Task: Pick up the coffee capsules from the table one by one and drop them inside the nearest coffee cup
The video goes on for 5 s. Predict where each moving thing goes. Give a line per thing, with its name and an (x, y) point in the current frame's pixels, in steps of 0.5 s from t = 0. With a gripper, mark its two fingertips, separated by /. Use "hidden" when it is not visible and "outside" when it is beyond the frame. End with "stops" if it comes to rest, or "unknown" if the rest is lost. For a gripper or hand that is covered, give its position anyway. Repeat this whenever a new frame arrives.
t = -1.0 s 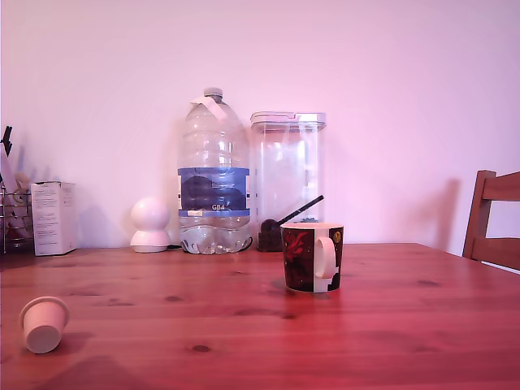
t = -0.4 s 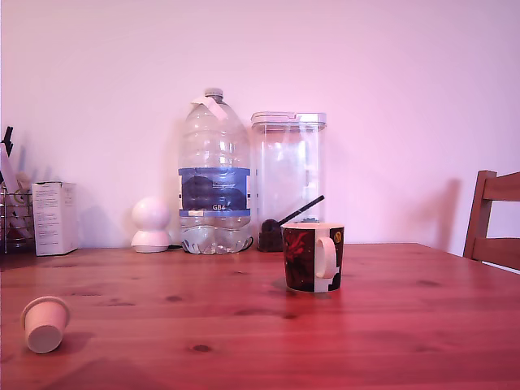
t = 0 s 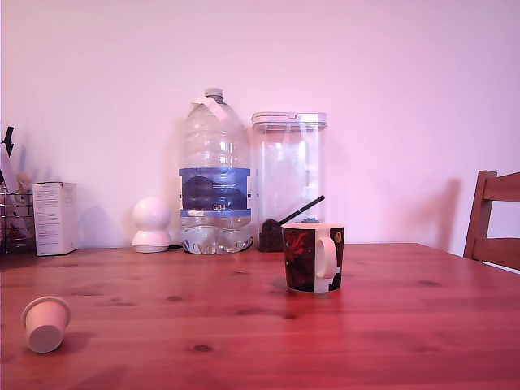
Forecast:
beige coffee capsule: (45, 324) (45, 324) (45, 324) (44, 325) (42, 325) (42, 325) (52, 324) (74, 316) (99, 306) (130, 259) (150, 201)
black robot gripper: outside outside outside outside (53, 307)/(0, 345) (73, 310)/(2, 349) (92, 310)/(33, 342) (102, 311)/(59, 329) (109, 314)/(85, 313) (129, 275)/(115, 268) (149, 220)/(137, 214)

